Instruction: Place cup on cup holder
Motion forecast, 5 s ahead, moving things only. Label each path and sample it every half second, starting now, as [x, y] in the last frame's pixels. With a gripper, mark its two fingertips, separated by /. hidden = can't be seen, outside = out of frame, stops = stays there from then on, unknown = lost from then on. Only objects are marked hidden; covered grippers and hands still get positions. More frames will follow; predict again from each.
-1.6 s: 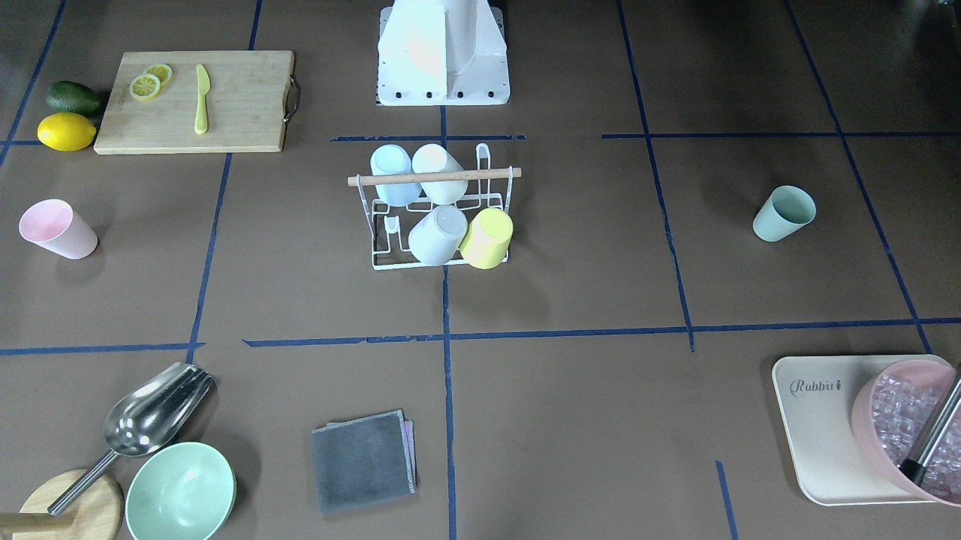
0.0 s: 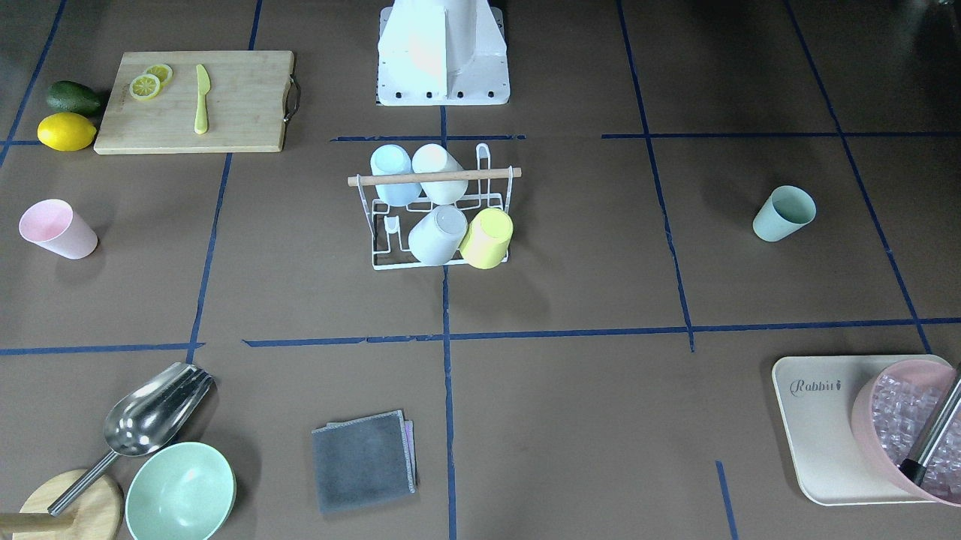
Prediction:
robot's left gripper: outside outside outside outside/[898, 231] [882, 251]/[819, 232] [831, 247]/[777, 230] [806, 244]/[755, 228] [806, 235]/[755, 221] [810, 230]/[759, 217] [808, 227]/[758, 215] [797, 223]/[748, 210]
robot's right gripper: outside outside outside outside outside outside outside outside [63, 225]/outside [99, 234]/[41, 265] [106, 229]/[53, 264]

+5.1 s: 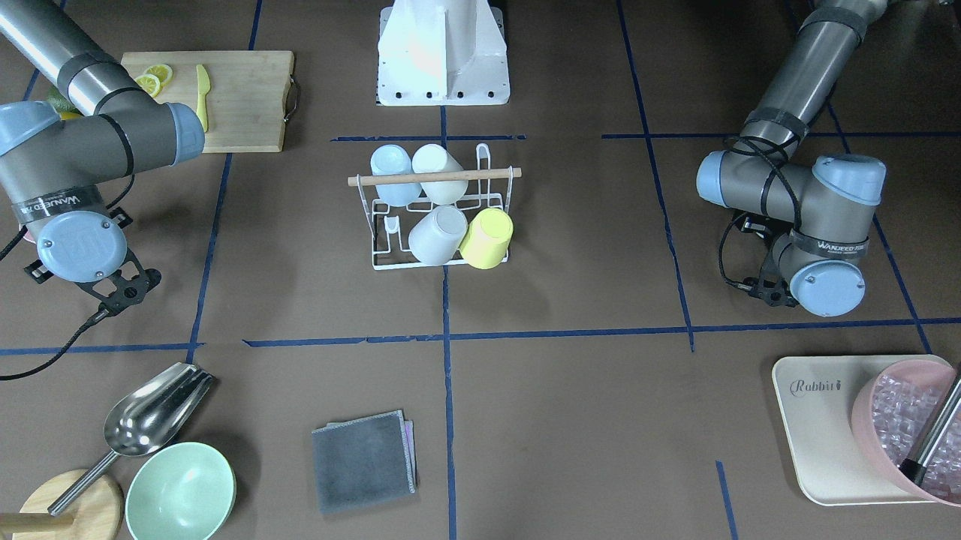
pink cup: [59, 228] [59, 228] [59, 228] [58, 229] [57, 229] [57, 229] [62, 235] [76, 250] [132, 266] [209, 283] [282, 293]
mint green cup: hidden hidden hidden hidden [802, 219] [769, 249] [716, 264] [645, 234] [602, 174] [571, 98] [543, 37]
robot's left gripper: [796, 222]/[747, 210] [794, 217]/[746, 206] [791, 211]/[753, 203] [804, 211]/[769, 202] [815, 227]/[777, 212] [784, 262]/[744, 238] [731, 305]/[689, 275] [658, 293]/[621, 255] [598, 197]/[561, 162] [557, 99]/[520, 68] [542, 51]/[508, 19]
robot's right gripper: [106, 227]/[53, 261] [98, 219]/[50, 256] [89, 216]/[46, 256] [82, 215]/[39, 254] [76, 212]/[31, 250] [77, 212]/[33, 251] [70, 216]/[35, 245] [71, 226]/[33, 258] [164, 258]/[132, 294] [245, 265]/[220, 307] [296, 276]/[272, 321]

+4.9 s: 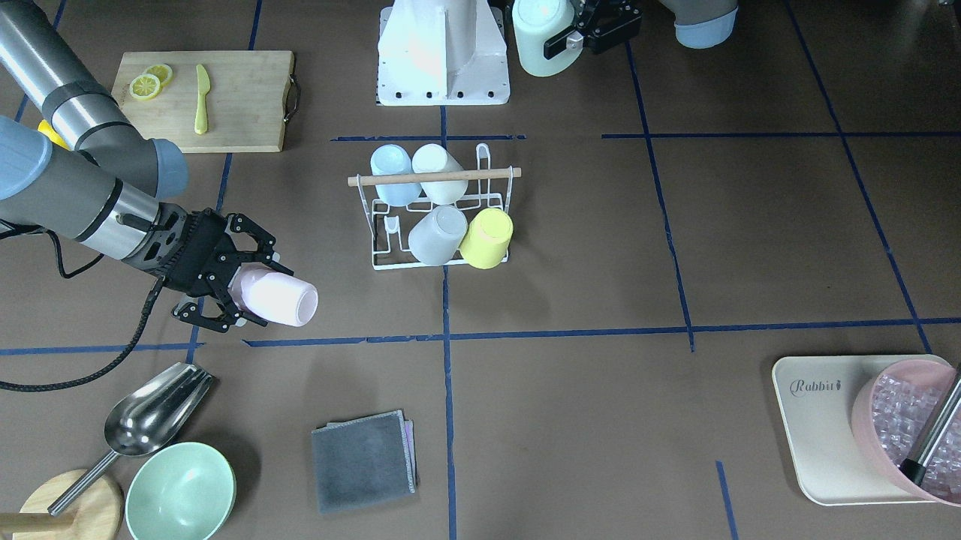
pink cup: [276, 297] [318, 262] [359, 228] [370, 219] [382, 210] [389, 206] [393, 207] [393, 206] [393, 206] [393, 230] [390, 234]
mint green cup: [545, 33] [526, 65] [507, 96] [499, 112] [491, 127] [487, 136] [488, 138] [488, 150] [488, 164] stops
robot's left gripper: [542, 53]/[508, 20] [519, 92]/[489, 63] [499, 114]/[473, 87] [487, 137]/[463, 110] [481, 155]/[458, 129] [477, 153]/[455, 127] [480, 156]/[458, 130] [488, 160]/[460, 129] [499, 162]/[465, 127] [524, 172]/[480, 139] [560, 210]/[509, 180]
robot's right gripper: [290, 278]/[267, 323] [348, 237]/[324, 285] [380, 211]/[357, 258] [395, 199]/[374, 244] [405, 191]/[386, 235] [408, 192]/[389, 236] [413, 191]/[394, 234] [414, 189]/[395, 232] [412, 190]/[393, 233] [411, 181]/[386, 238] [410, 176]/[383, 235]

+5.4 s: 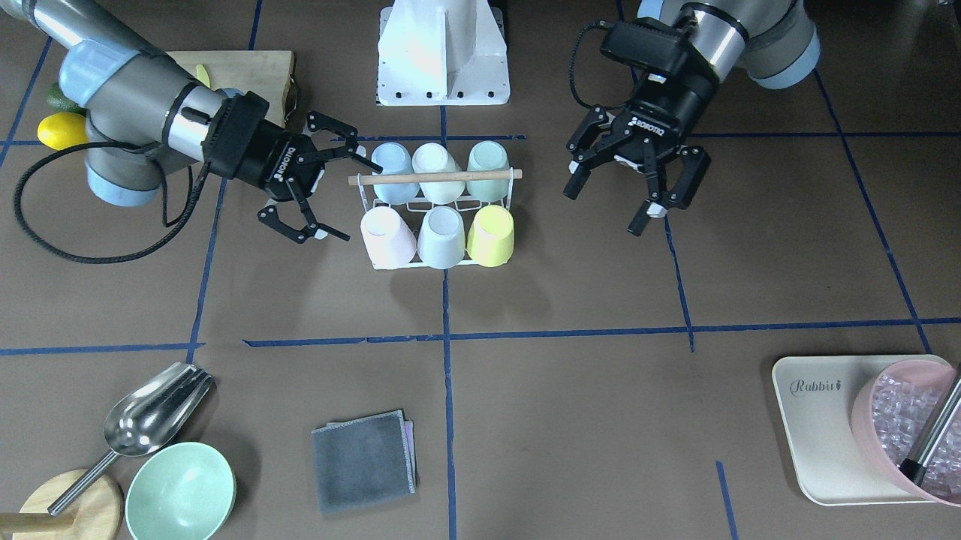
robot's left gripper: [630, 236]/[571, 202] [749, 259]/[682, 221] [912, 246]/[838, 223] outside/[939, 209] outside outside outside stops
robot's right gripper: [382, 176]/[352, 238] [168, 205]/[120, 266] outside outside outside outside outside outside outside outside outside

